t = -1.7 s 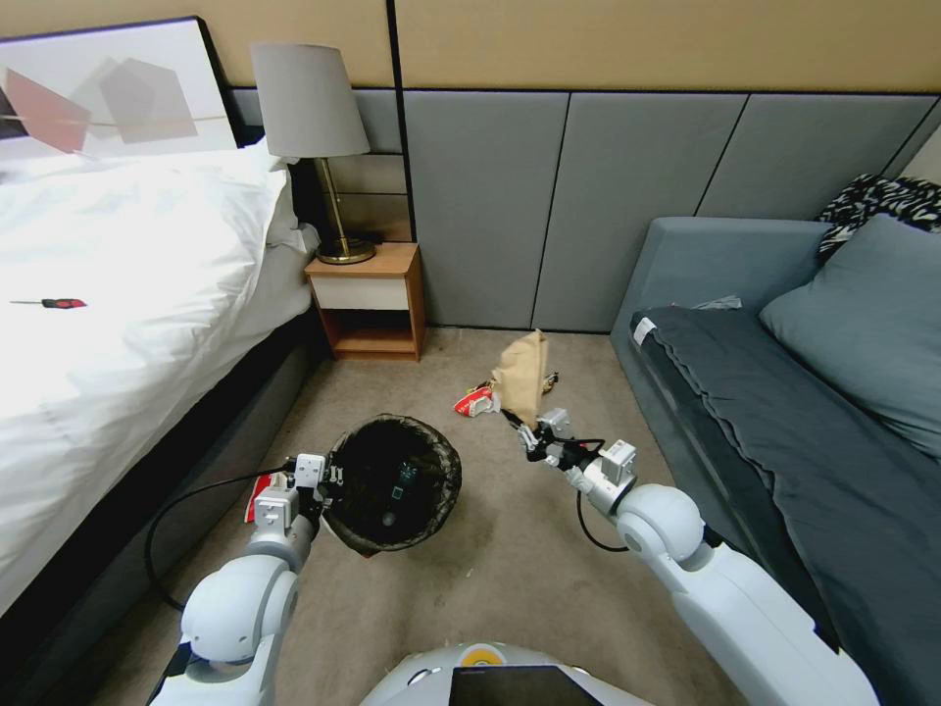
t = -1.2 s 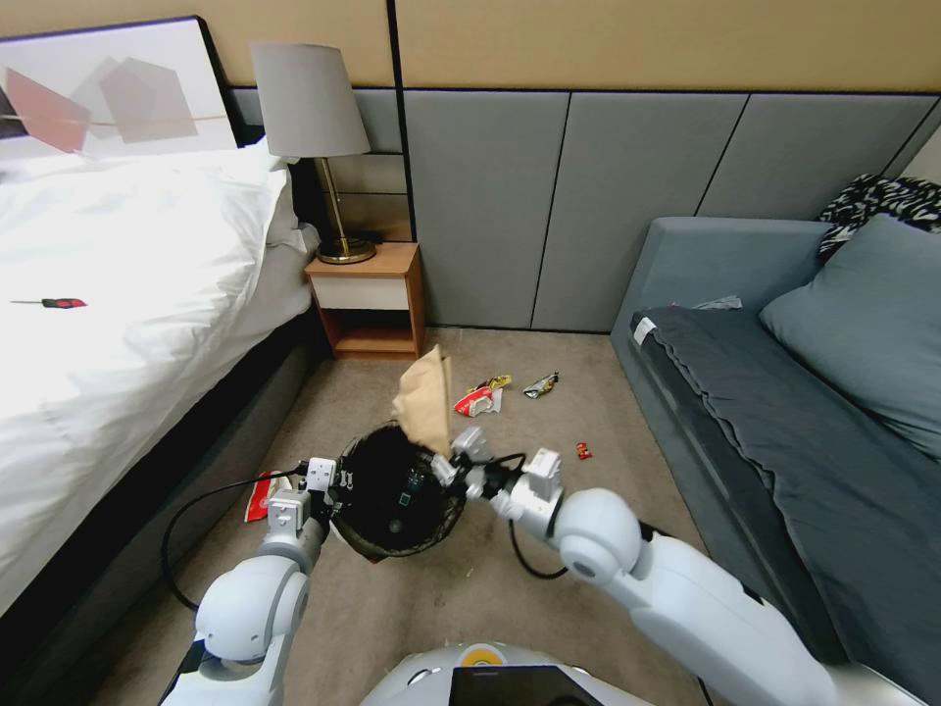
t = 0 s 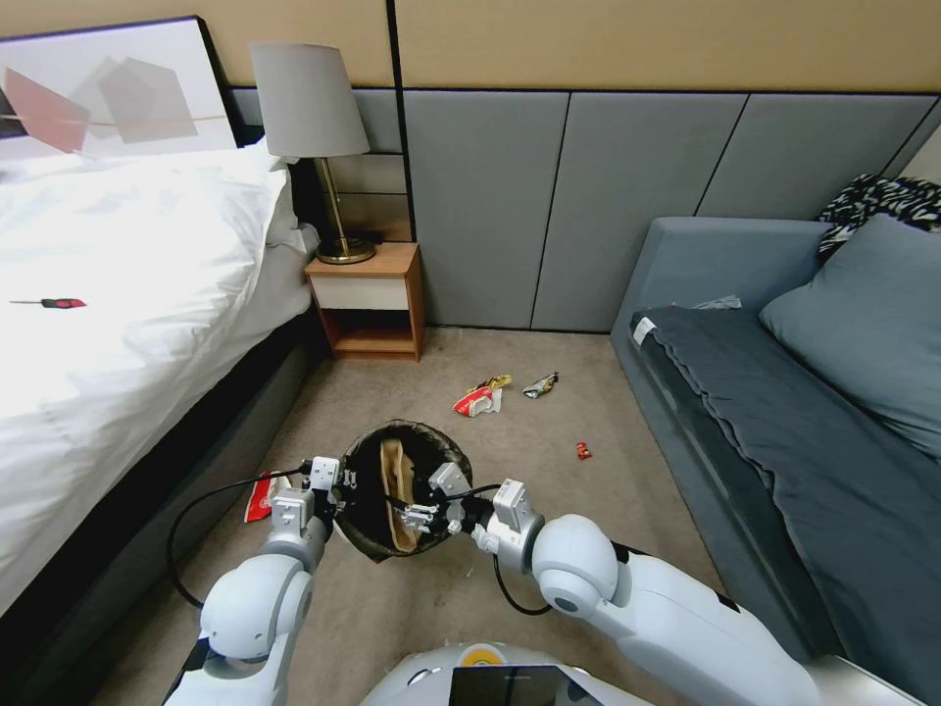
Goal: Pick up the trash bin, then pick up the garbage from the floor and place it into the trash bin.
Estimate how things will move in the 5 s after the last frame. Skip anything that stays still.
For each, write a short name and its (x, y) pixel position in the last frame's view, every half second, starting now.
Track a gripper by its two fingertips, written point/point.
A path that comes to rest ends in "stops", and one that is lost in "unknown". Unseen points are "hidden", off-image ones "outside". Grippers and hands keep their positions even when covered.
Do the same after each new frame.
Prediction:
brown paper bag: (397, 493) (395, 514) (391, 522) (386, 522) stops
small red wrapper: (582, 450) (582, 450) (582, 450) (582, 450) (577, 448) (563, 444) (530, 436) (512, 434) (512, 437) (516, 449) (518, 466)
silver and yellow snack wrapper: (541, 385) (541, 385) (541, 385) (541, 385) (535, 385) (519, 383) (484, 379) (463, 379) (463, 382) (465, 390) (465, 403)
robot's right gripper: (414, 471)/(386, 500) (419, 451)/(376, 496) (483, 376)/(435, 408) (610, 371)/(557, 385) (666, 441)/(606, 444) (677, 462)/(616, 462) (673, 464)/(613, 464) (670, 465)/(610, 465) (668, 467)/(609, 467) stops

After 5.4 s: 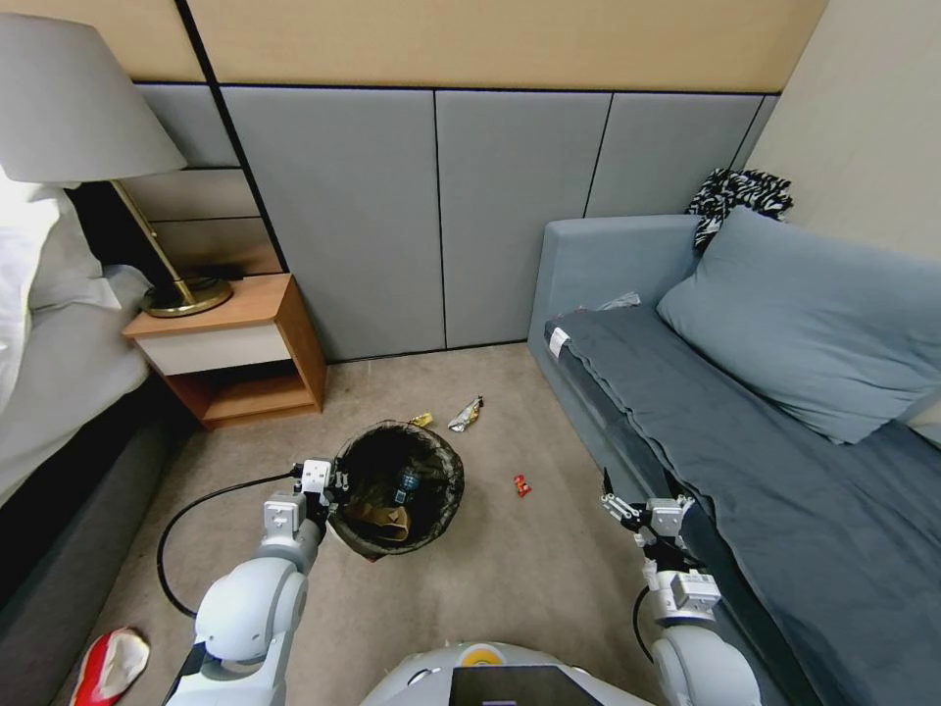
small red wrapper: (522, 484) (524, 499) (525, 510) stops
robot's right gripper: (661, 471)/(603, 471) (656, 473)/(600, 473) (611, 474)/(566, 478) (552, 483)/(518, 491) (541, 495)/(510, 502) (543, 500)/(512, 508) (543, 506)/(512, 516) (538, 506)/(506, 516) (537, 508)/(506, 518) (535, 508)/(505, 517) (524, 511)/(510, 515)

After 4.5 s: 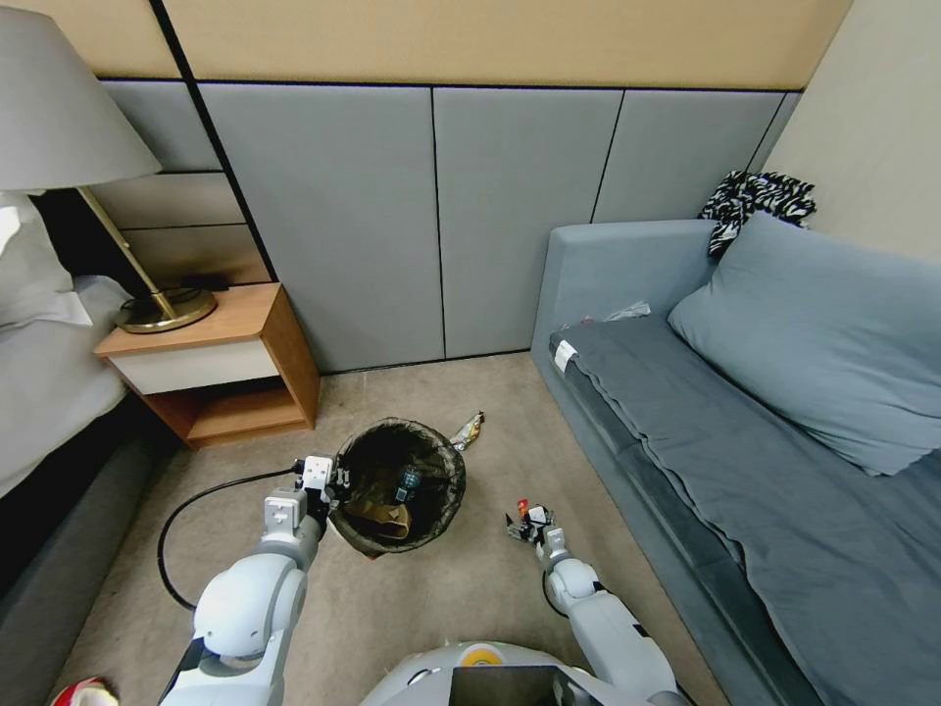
small red wrapper: (525, 510) (524, 512) (522, 514) (529, 495) (539, 437) (512, 399) (444, 427) (408, 468) (402, 512) hidden hidden
robot's right gripper: (535, 508)/(505, 517) (524, 511)/(510, 515) (518, 514)/(518, 515) (523, 502)/(523, 502) (536, 431)/(536, 431) (503, 391)/(503, 391) (440, 409)/(440, 409) (398, 469)/(398, 469) (401, 472)/(385, 492) (413, 451)/(375, 494) (470, 381)/(423, 411)

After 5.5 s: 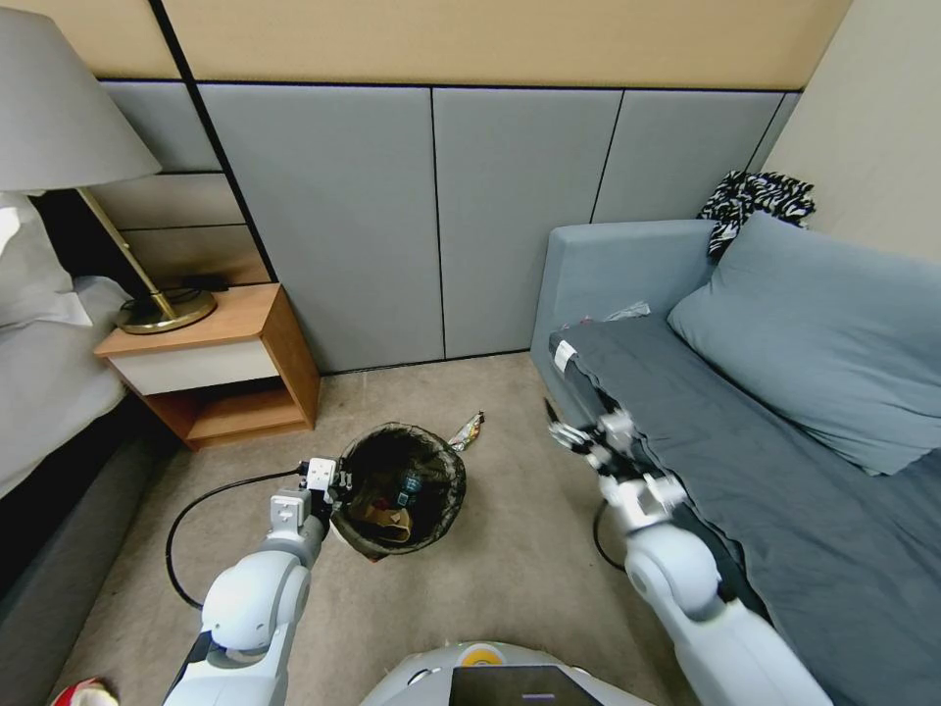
silver and yellow snack wrapper: (466, 432) (466, 432) (491, 433) (518, 436) (541, 441) (548, 443) (554, 464) (562, 499) (572, 536) stops
robot's right gripper: (603, 397)/(552, 406) (645, 464)/(591, 466) (639, 467)/(586, 469) (639, 468)/(586, 470) (644, 461)/(591, 461) (649, 470)/(596, 469) (651, 475)/(598, 473) (648, 476)/(595, 474) (646, 475)/(593, 473) (643, 481)/(592, 478) (628, 497)/(582, 493)

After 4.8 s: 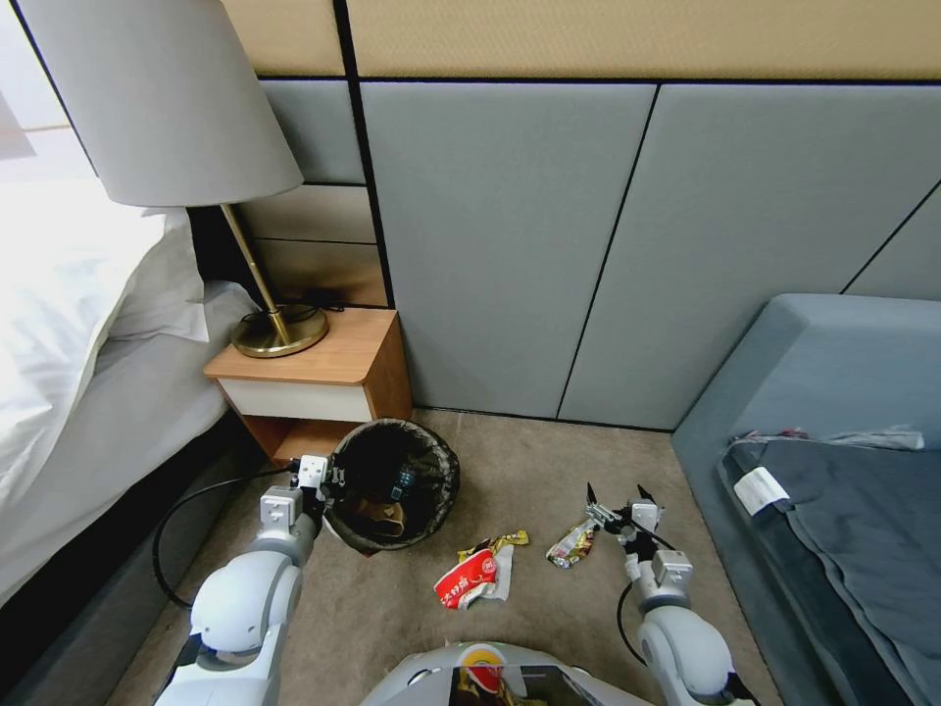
robot's right gripper: (634, 490)/(586, 487) (616, 509)/(573, 503) (598, 531)/(560, 521) (590, 552)/(554, 537) (588, 549)/(553, 534) (591, 544)/(556, 528) (593, 538)/(559, 523) (596, 536)/(562, 522) (597, 537)/(565, 524) (585, 532)/(572, 527) (580, 522)/(580, 522)

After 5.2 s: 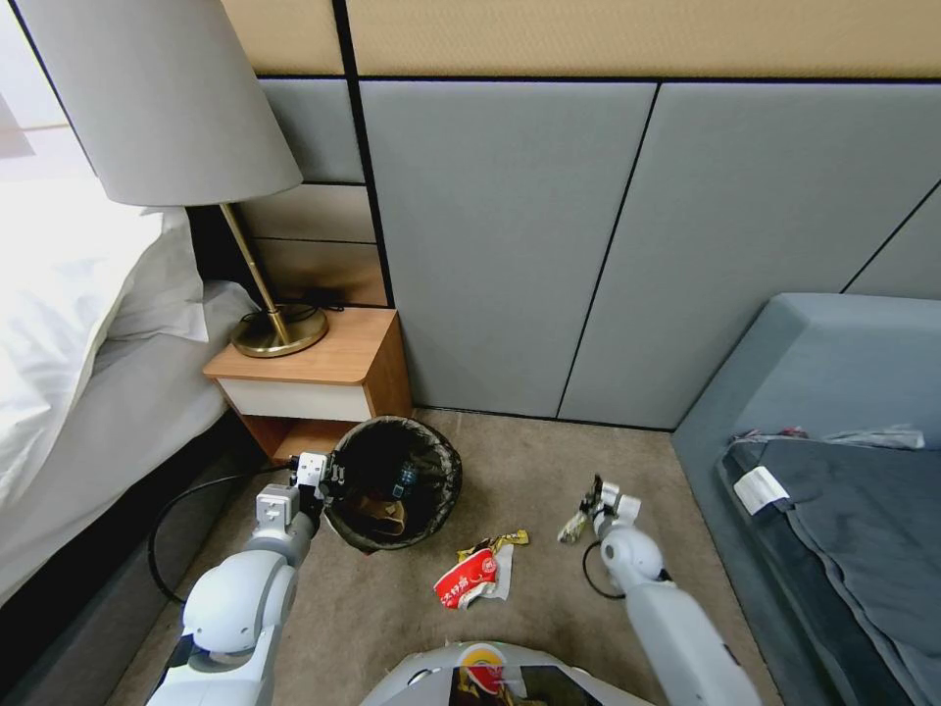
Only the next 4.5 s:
silver and yellow snack wrapper: (581, 515) (560, 428) (488, 400) (406, 428) (384, 466) (390, 491) hidden hidden hidden hidden
robot's right gripper: (586, 495)/(586, 495) (569, 403)/(569, 403) (473, 377)/(473, 377) (382, 401)/(382, 401) (363, 441)/(363, 441) (379, 438)/(360, 459) (385, 425)/(345, 467) (410, 379)/(363, 415) (468, 324)/(420, 350) (581, 337)/(532, 350)

